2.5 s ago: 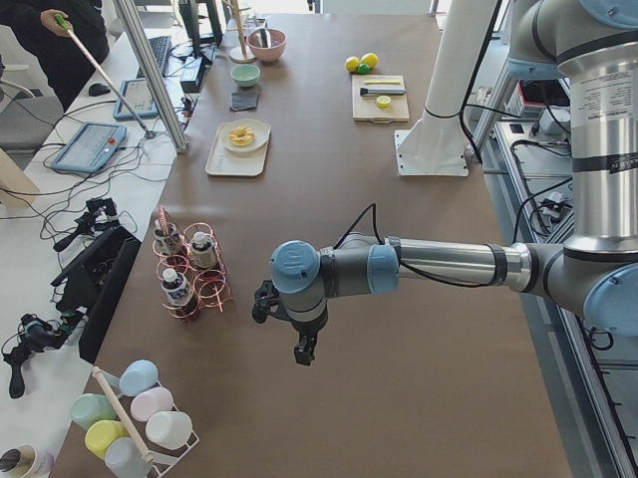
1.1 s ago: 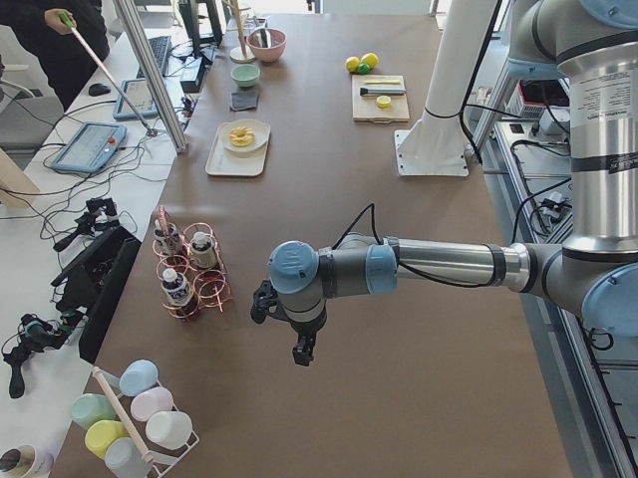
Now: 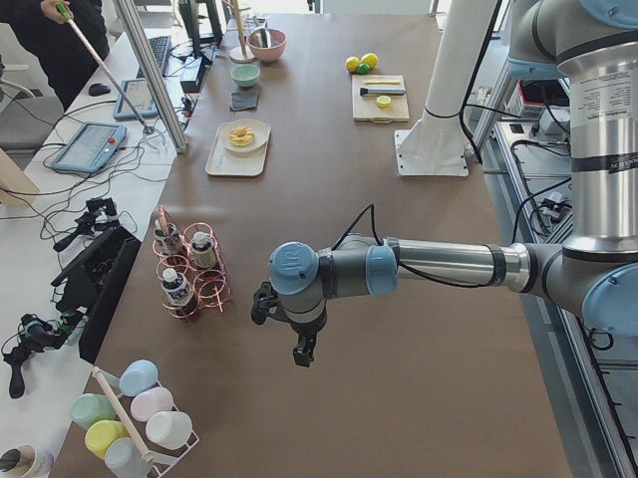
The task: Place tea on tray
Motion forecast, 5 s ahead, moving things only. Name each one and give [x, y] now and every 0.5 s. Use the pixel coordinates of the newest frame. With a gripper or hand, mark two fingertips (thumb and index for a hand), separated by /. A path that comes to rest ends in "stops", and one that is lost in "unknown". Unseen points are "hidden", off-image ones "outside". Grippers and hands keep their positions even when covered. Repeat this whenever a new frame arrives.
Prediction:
human hand: [68, 5]/[69, 18] [69, 4]/[70, 17] [68, 4]/[69, 17] outside outside outside outside [27, 2]/[25, 9] outside outside outside
robot's left gripper: [309, 359]/[320, 323] [309, 358]/[319, 322] [303, 354]/[314, 318] [270, 330]/[287, 297] [244, 317]/[265, 286] [236, 297]/[256, 267] [236, 257]/[249, 229] [222, 245]/[234, 220] [207, 240]/[220, 216] [199, 246]/[213, 224] [192, 246]/[205, 225]

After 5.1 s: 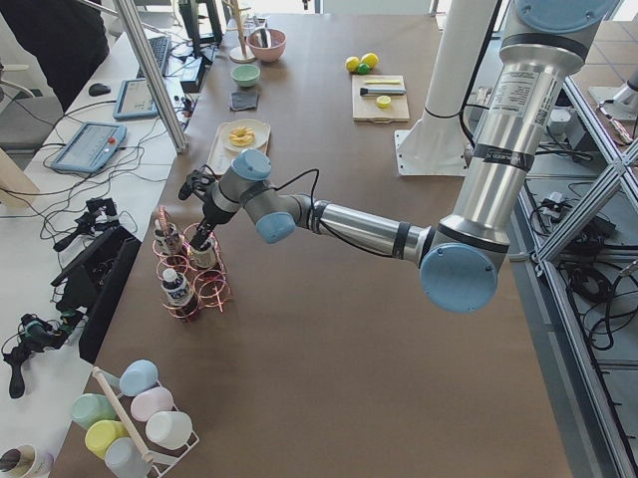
tea bottle with white cap: [204, 255] [204, 255] [204, 255] [204, 256] [203, 254] [202, 248] [202, 230] [202, 212] [207, 191] [228, 161] [250, 135]
robot's left gripper: [192, 247]/[205, 226] [193, 245]/[201, 231] [193, 245]/[201, 232] [193, 247]/[201, 235] [192, 240]/[197, 232] [188, 236]/[193, 227] [182, 226]/[187, 217] [184, 198]/[189, 189] [187, 172]/[191, 164] [208, 140]/[210, 133] [244, 114]/[245, 108]

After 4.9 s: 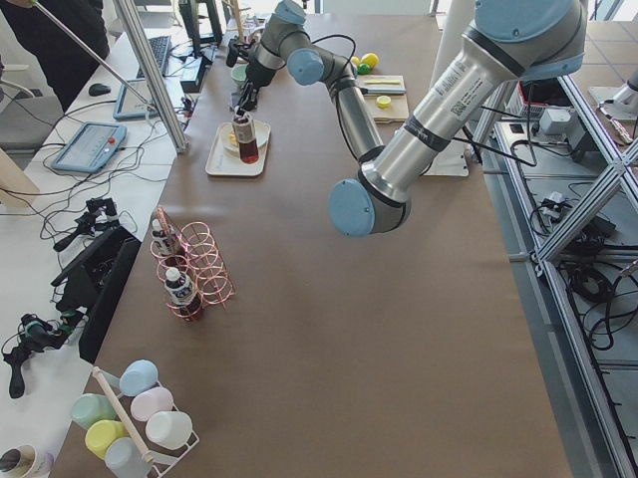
tea bottle with white cap: [245, 136] [276, 127] [298, 122] [306, 122] [311, 125] [316, 128] stops
robot's left gripper: [237, 118]/[238, 111] [280, 104]/[280, 98] [298, 100]/[297, 95] [308, 103]/[307, 98] [315, 106]/[315, 102] [318, 110]/[318, 105] [319, 111]/[318, 103] [320, 111]/[319, 97] [313, 100]/[313, 85] [277, 122]/[280, 107] [264, 170]/[270, 154]
robot's right gripper: [302, 12]/[305, 4] [302, 13]/[304, 5] [302, 13]/[304, 5] [304, 14]/[305, 6] [304, 14]/[306, 6] [304, 14]/[306, 6] [304, 14]/[306, 6] [304, 14]/[306, 6] [303, 14]/[305, 7] [289, 16]/[291, 9] [272, 32]/[276, 27]

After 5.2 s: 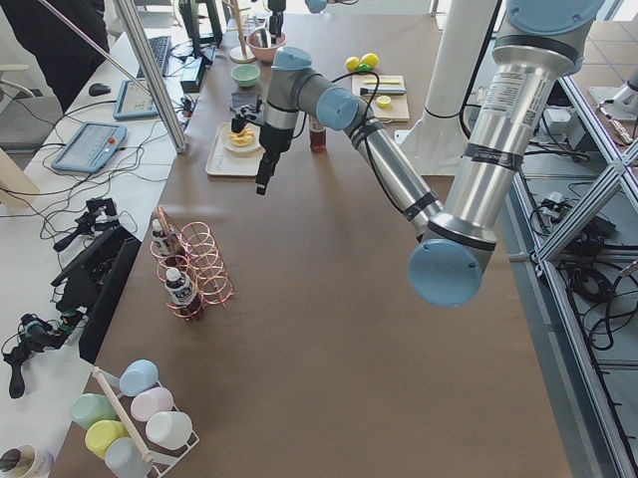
robot's left gripper: [260, 192]/[269, 175] [261, 262]/[273, 238] [272, 299]/[283, 269] [275, 306]/[286, 276] [299, 339]/[310, 305] [312, 345]/[318, 309] stops
robot's right gripper: [271, 44]/[275, 38] [284, 79]/[289, 72] [308, 103]/[314, 93] [312, 107]/[318, 96] [309, 101]/[315, 89] [308, 100]/[312, 88] [309, 103]/[312, 91] [314, 110]/[317, 96] [314, 110]/[317, 98] [315, 110]/[316, 103] [314, 107]/[315, 103]

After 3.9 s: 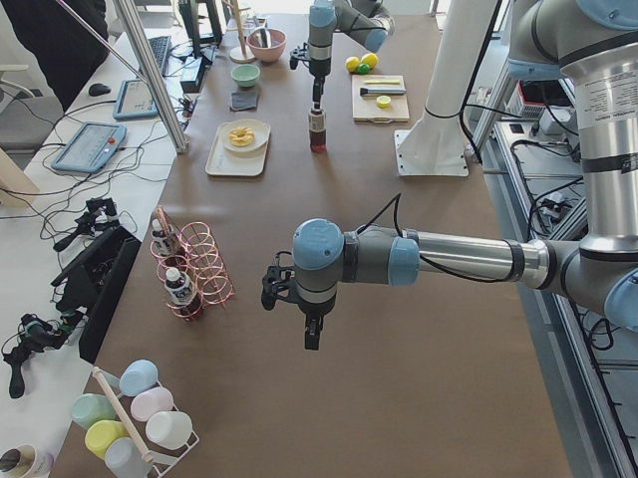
tea bottle with white cap: [317, 127] [317, 127] [317, 127] [308, 120] [298, 113] [272, 118] [246, 123] [241, 129] [238, 135] [235, 141] [234, 143]
robot's left gripper: [313, 343]/[318, 307] [313, 344]/[319, 308] [312, 343]/[317, 307] [309, 342]/[314, 306] [304, 339]/[310, 303] [300, 340]/[307, 304] [300, 346]/[305, 310] [297, 355]/[302, 317] [296, 357]/[300, 320] stops
robot's right gripper: [314, 110]/[317, 97] [314, 110]/[316, 102] [315, 109]/[316, 103] [309, 103]/[310, 98] [293, 91]/[295, 87] [266, 91]/[268, 86] [238, 101]/[240, 96] [232, 116]/[234, 110] [230, 121]/[231, 116] stops

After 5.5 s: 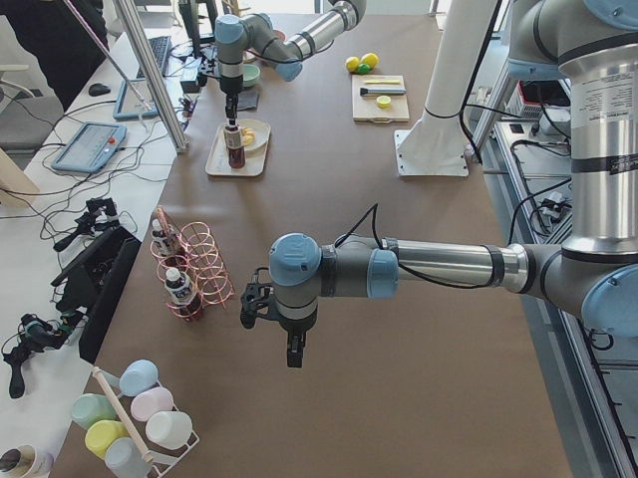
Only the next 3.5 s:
robot's left gripper: [296, 361]/[301, 323] [297, 361]/[301, 323] [296, 361]/[300, 323] [294, 358]/[299, 320] [292, 361]/[297, 323] [288, 362]/[293, 322] [279, 364]/[285, 324] [269, 351]/[278, 314]
robot's right gripper: [229, 127]/[231, 116] [228, 126]/[231, 111] [228, 112]/[231, 97] [254, 88]/[256, 72] [276, 51]/[274, 35] [293, 17]/[292, 4] [310, 7]/outside [318, 10]/outside

